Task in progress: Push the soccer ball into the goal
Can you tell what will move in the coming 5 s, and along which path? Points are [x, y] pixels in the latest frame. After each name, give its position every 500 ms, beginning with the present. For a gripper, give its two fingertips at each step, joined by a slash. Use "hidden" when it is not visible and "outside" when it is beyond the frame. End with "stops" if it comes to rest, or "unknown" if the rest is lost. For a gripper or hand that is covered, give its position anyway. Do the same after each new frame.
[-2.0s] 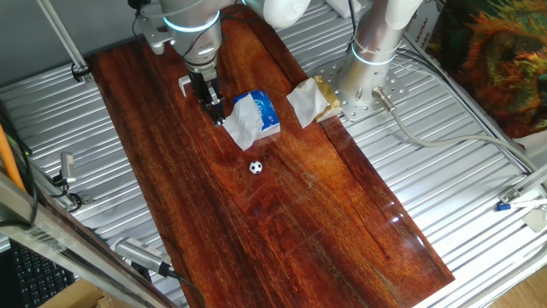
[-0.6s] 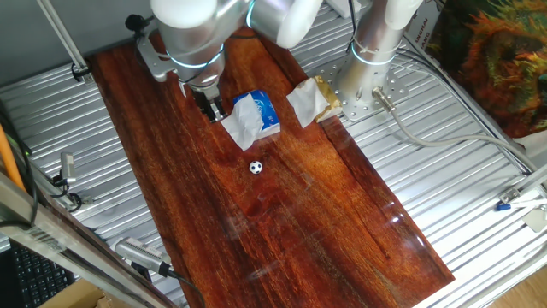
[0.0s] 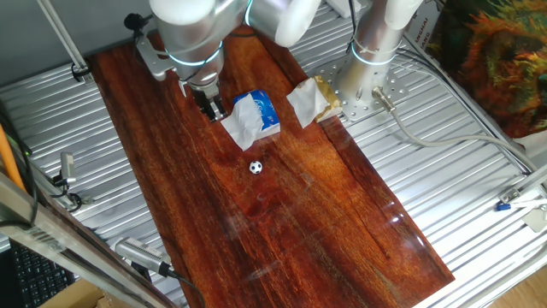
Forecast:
gripper: [210, 115]/[210, 115] [210, 114]/[210, 114] [210, 114]/[210, 114] [210, 113]/[210, 113] [210, 113]/[210, 113] [210, 113]/[210, 113] [210, 113]/[210, 113] [212, 113]/[212, 113] [223, 112]/[223, 112] [241, 133]/[241, 133] [246, 158]/[246, 158]

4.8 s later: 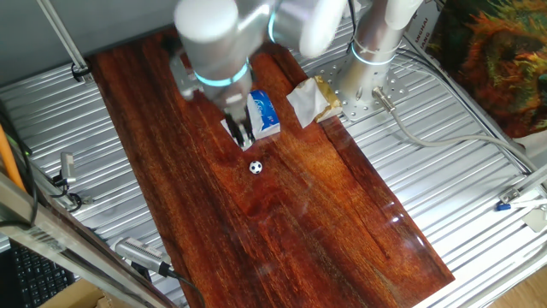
small black and white soccer ball: [256, 168] [256, 168] [256, 168] [256, 168] [256, 168] [252, 166] [247, 163] [242, 160] [233, 158] [221, 156] [215, 158]
gripper: [243, 143]/[243, 143] [246, 162]/[246, 162] [249, 169]/[249, 169] [253, 173]/[253, 173] [260, 177]/[260, 177] [263, 181]/[263, 181] [261, 173]/[261, 173] [259, 161]/[259, 161] [258, 145]/[258, 145] [250, 148]/[250, 148] [234, 148]/[234, 148]

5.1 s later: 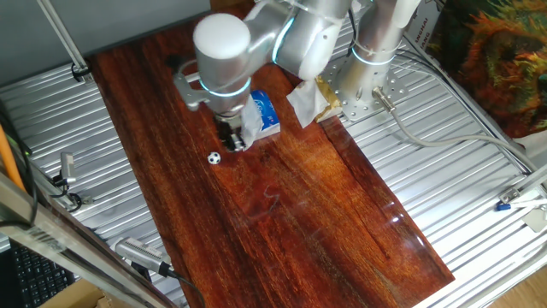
small black and white soccer ball: [214, 158] [208, 160] [203, 163] stops
gripper: [229, 149]/[229, 149] [217, 152]/[217, 152] [213, 155]/[213, 155] [211, 156]/[211, 156] [212, 156]/[212, 156] [212, 156]/[212, 156] [211, 156]/[211, 156] [212, 156]/[212, 156] [203, 157]/[203, 157] [179, 162]/[179, 162] [174, 170]/[174, 170]

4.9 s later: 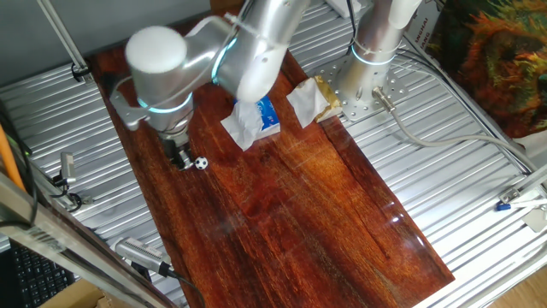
small black and white soccer ball: [201, 163] [201, 163] [201, 163] [201, 163] [201, 163] [202, 162] [213, 164] [226, 166] [237, 168] [246, 174] [245, 173]
gripper: [180, 165]/[180, 165] [173, 171]/[173, 171] [173, 174]/[173, 174] [178, 176]/[178, 176] [183, 175]/[183, 175] [193, 173]/[193, 173] [196, 159]/[196, 159] [201, 163]/[201, 163] [191, 158]/[191, 158] [194, 160]/[194, 160] [193, 171]/[193, 171]

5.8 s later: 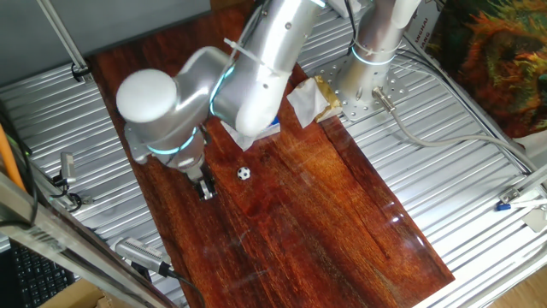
gripper: [209, 190]/[209, 190] [210, 196]/[210, 196] [210, 196]/[210, 196] [210, 197]/[210, 197] [210, 196]/[210, 196] [211, 195]/[211, 195] [211, 196]/[211, 196] [225, 195]/[225, 195] [236, 190]/[236, 190] [244, 189]/[244, 189] [249, 186]/[249, 186]

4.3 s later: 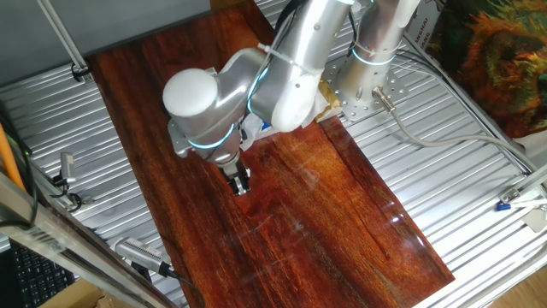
small black and white soccer ball: [244, 173] hidden hidden [244, 173] hidden [237, 157] [232, 149] hidden hidden hidden hidden
gripper: [242, 187]/[242, 187] [248, 187]/[248, 187] [248, 187]/[248, 187] [248, 186]/[248, 186] [249, 189]/[245, 181] [249, 183]/[243, 172] [249, 170]/[243, 160] [239, 170]/[233, 159] [228, 163]/[223, 152] [229, 162]/[224, 152] [229, 148]/[228, 148]

